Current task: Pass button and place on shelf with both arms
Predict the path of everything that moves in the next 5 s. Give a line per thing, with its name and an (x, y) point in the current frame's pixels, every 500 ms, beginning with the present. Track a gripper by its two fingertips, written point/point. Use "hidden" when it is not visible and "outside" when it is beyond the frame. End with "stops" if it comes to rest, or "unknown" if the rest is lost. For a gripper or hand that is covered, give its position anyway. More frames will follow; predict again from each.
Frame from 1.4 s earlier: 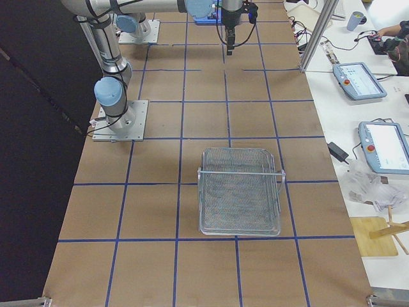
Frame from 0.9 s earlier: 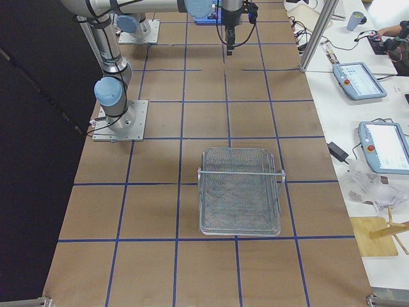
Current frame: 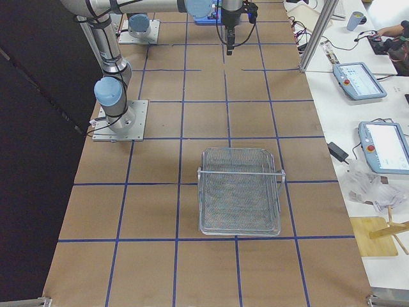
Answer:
robot's left gripper: outside outside/(218, 5) (210, 7)/(208, 14) (208, 10)/(207, 16) (209, 12)/(208, 18) (210, 13)/(209, 19) (210, 15)/(210, 19) (215, 9)/(215, 12) outside outside outside
robot's right gripper: (228, 42)/(229, 55) (228, 42)/(229, 55) (228, 42)/(229, 55) (228, 42)/(229, 55) (228, 42)/(229, 55) (228, 42)/(229, 55) (228, 42)/(229, 55) (228, 42)/(229, 55) (228, 41)/(229, 54) (229, 38)/(230, 52) (231, 30)/(232, 44)

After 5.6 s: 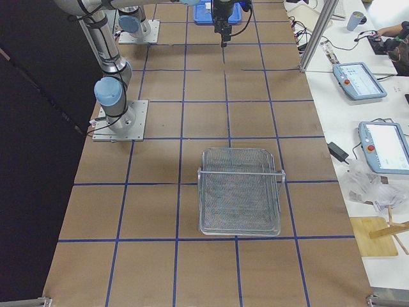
robot's left gripper: (230, 5)/(224, 6) (232, 12)/(225, 13) (231, 18)/(223, 19) (227, 22)/(219, 23) (224, 24)/(217, 25) stops
robot's right gripper: (217, 34)/(224, 47) (214, 35)/(229, 45) (209, 32)/(227, 38) (206, 32)/(224, 35) (209, 35)/(226, 36) (208, 27)/(226, 27) (206, 22)/(224, 23) (207, 26)/(225, 27) (205, 25)/(223, 27) (206, 23)/(223, 25) (210, 24)/(220, 25)

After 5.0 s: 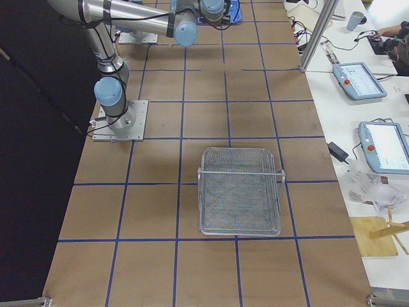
red push button: hidden hidden hidden hidden hidden hidden (213, 144) (221, 152) (227, 158) stops
robot's left gripper: (222, 26)/(215, 27) (226, 22)/(214, 24) (232, 13)/(215, 18) (231, 7)/(214, 11) outside outside outside outside outside stops
robot's right gripper: (210, 24)/(220, 25) (212, 22)/(220, 23) (213, 23)/(220, 23) (217, 31)/(224, 31) (229, 61)/(237, 61) (225, 116)/(233, 116) (207, 151)/(216, 152) (217, 163)/(227, 164) (222, 159)/(232, 161) (218, 152)/(236, 155) (214, 100)/(233, 105)

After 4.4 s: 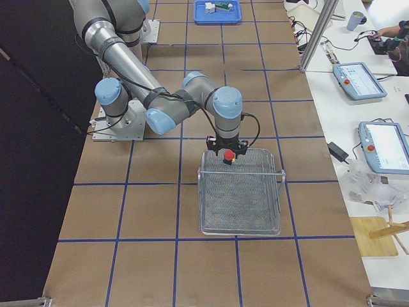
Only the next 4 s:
robot's right gripper: (218, 155)/(236, 157) (214, 110)/(233, 115) (217, 52)/(234, 60) (225, 39)/(236, 50) (235, 48)/(242, 61) (230, 50)/(233, 64) (228, 48)/(230, 62) stops

